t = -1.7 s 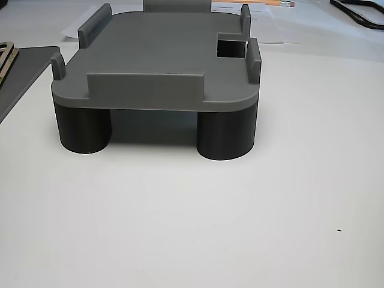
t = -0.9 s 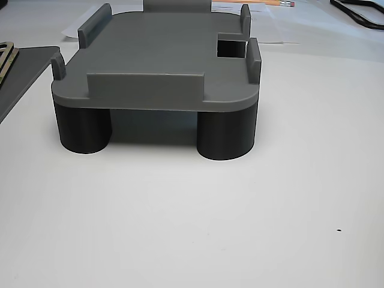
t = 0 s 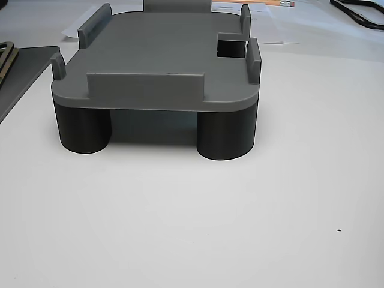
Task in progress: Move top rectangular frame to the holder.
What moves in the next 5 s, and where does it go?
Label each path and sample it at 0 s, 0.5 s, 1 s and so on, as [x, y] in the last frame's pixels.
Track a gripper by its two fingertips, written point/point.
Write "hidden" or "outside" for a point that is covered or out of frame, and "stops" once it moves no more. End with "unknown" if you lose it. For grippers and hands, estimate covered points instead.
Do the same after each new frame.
rectangular frame with tan adhesive backing: [3, 55] [3, 55] [3, 55] [3, 55] [3, 55] [2, 54] [1, 51] hidden hidden hidden [175, 3]

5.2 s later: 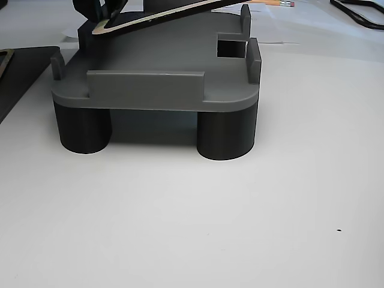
rectangular frame with tan adhesive backing: [175, 3] [173, 8] [170, 13] [167, 19] [166, 21] [165, 24] [163, 26] [163, 32] [163, 38] [163, 43] [163, 43]
black robot gripper: [98, 23]/[112, 18] [90, 30]/[105, 25] [83, 36]/[99, 32] [76, 43]/[92, 40] [74, 45]/[90, 42] [72, 47]/[89, 44] [70, 49]/[88, 46] outside outside outside outside

